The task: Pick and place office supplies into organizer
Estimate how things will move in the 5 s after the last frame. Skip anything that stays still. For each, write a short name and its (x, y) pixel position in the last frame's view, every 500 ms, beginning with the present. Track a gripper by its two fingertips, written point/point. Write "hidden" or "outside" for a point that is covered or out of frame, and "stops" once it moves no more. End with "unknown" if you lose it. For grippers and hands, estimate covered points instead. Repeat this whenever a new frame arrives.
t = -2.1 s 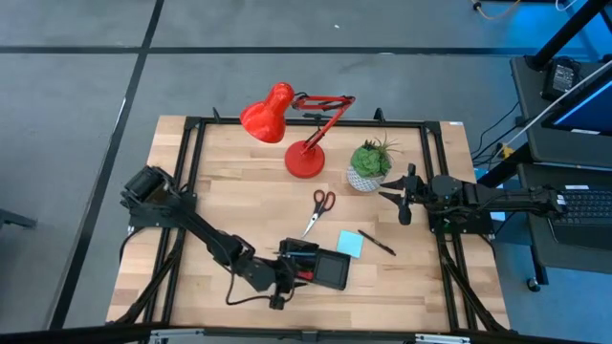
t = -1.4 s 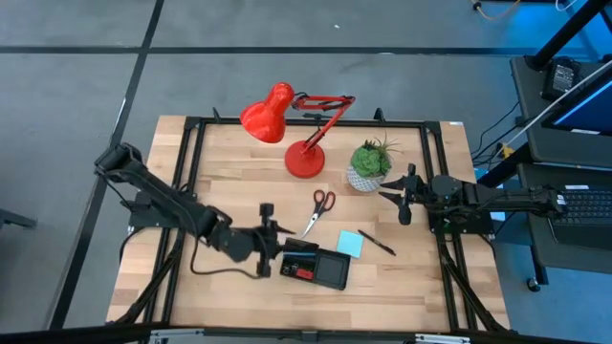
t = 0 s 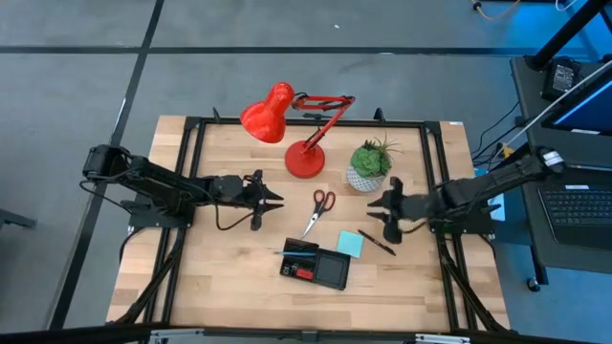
robot's right gripper: (367, 214)/(368, 206) (379, 246)/(382, 239) (388, 258)/(391, 251) (386, 260)/(393, 246) (388, 259)/(396, 244) (387, 257)/(397, 244) (387, 258)/(396, 245) (388, 257)/(395, 248) (390, 255)/(393, 251) (391, 253)/(393, 251) (400, 245)/(402, 243)

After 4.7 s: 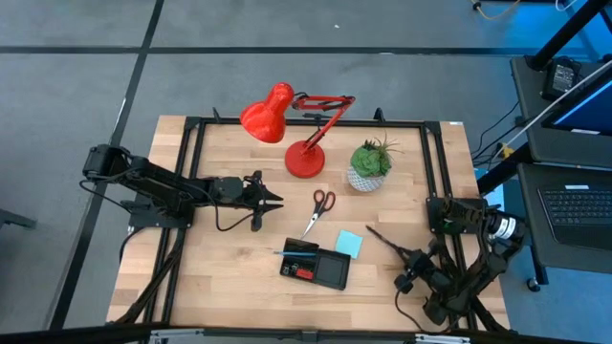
black pen: (384, 240) (377, 238) (357, 250) (328, 254) (313, 246) (307, 246) stops
robot's right gripper: (397, 249)/(399, 247) (399, 246)/(400, 244) (377, 250)/(378, 247) (341, 252)/(341, 249) (328, 239)/(328, 236) (320, 245)/(320, 242) (318, 246)/(317, 243) (319, 247)/(317, 241) (325, 247)/(323, 238) (337, 237)/(334, 228) (334, 199)/(330, 191)

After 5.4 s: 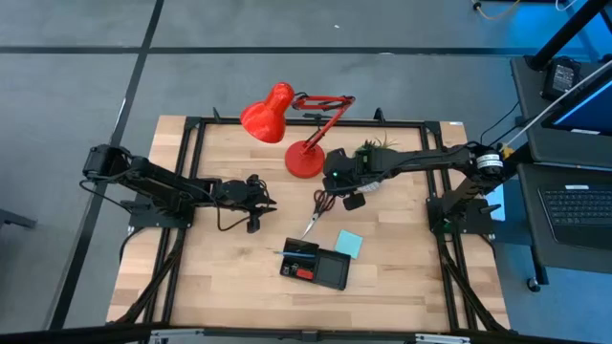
robot's right gripper: (334, 186)/(331, 179) (332, 195)/(328, 183) (332, 198)/(325, 185) (328, 203)/(320, 194) (328, 203)/(319, 196) (328, 204)/(319, 198) (329, 205)/(321, 198) (334, 209)/(329, 199) (333, 213)/(331, 203) stops

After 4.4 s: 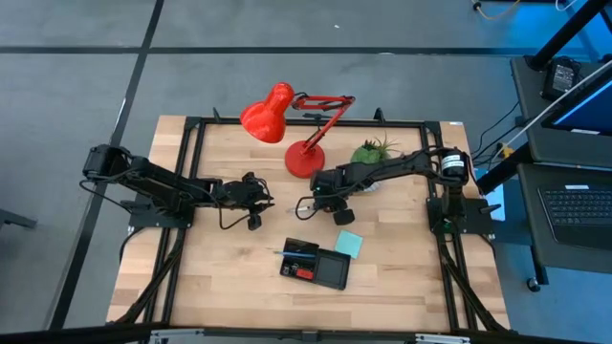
red-handled scissors: (315, 207) (316, 206) (318, 205) (319, 204) (316, 202) (313, 199) (312, 200) (317, 208) (320, 223) stops
robot's right gripper: (333, 212)/(331, 205) (332, 210)/(330, 206) (331, 208)/(329, 203) (331, 204)/(330, 199) (332, 195)/(331, 191) (326, 200)/(325, 196) (331, 194)/(329, 190) (331, 200)/(328, 198) (332, 216)/(328, 217) (328, 219)/(324, 220) (324, 216)/(320, 217)

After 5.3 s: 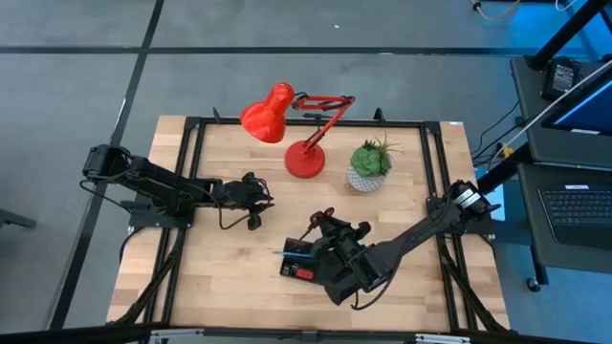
robot's left gripper: (274, 200)/(275, 205) (274, 200)/(275, 205) (274, 200)/(275, 205) (274, 200)/(275, 205) (288, 201)/(288, 206) (303, 214)/(302, 221) (303, 218)/(301, 230) (304, 215)/(303, 226) (312, 217)/(312, 228) (311, 222)/(311, 224) (311, 225)/(311, 227)
robot's right gripper: (324, 216)/(320, 217) (325, 218)/(321, 220) (321, 224)/(317, 226) (321, 225)/(316, 227) (321, 225)/(315, 228) (320, 226)/(314, 228) (320, 226)/(313, 228) (320, 226)/(313, 228) (319, 226)/(313, 228) (319, 226)/(313, 228) (315, 236)/(309, 237)

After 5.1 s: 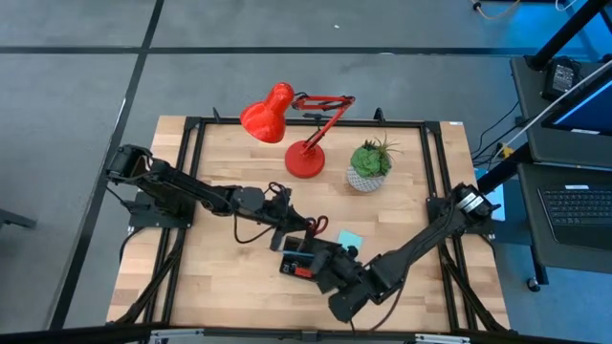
black pen: (303, 247) (295, 257) (292, 259) (291, 258) (292, 253) stops
red-handled scissors: (311, 233) (305, 244) (301, 247) (299, 248) (298, 245) stops
black desk organizer: (315, 263) (306, 272) (303, 275) (302, 274) (301, 270) stops
blue pen: (295, 253) (288, 262) (285, 265) (284, 264) (284, 256) (285, 252) stops
robot's left gripper: (311, 227)/(310, 229) (307, 239)/(306, 240) (301, 244)/(300, 245) (298, 242)/(297, 244) (297, 239)/(296, 241) (297, 237)/(296, 239) (297, 240)/(296, 241) (297, 241)/(294, 247) (296, 236)/(292, 245) (286, 217)/(283, 226) (283, 218)/(281, 226)
robot's right gripper: (313, 239)/(308, 240) (318, 236)/(314, 234) (331, 243)/(329, 236) (331, 240)/(330, 233) (329, 234)/(328, 226) (330, 232)/(329, 225) (330, 232)/(329, 225) (330, 232)/(329, 225) (338, 234)/(337, 225) (353, 240)/(354, 231) (351, 246)/(350, 237)

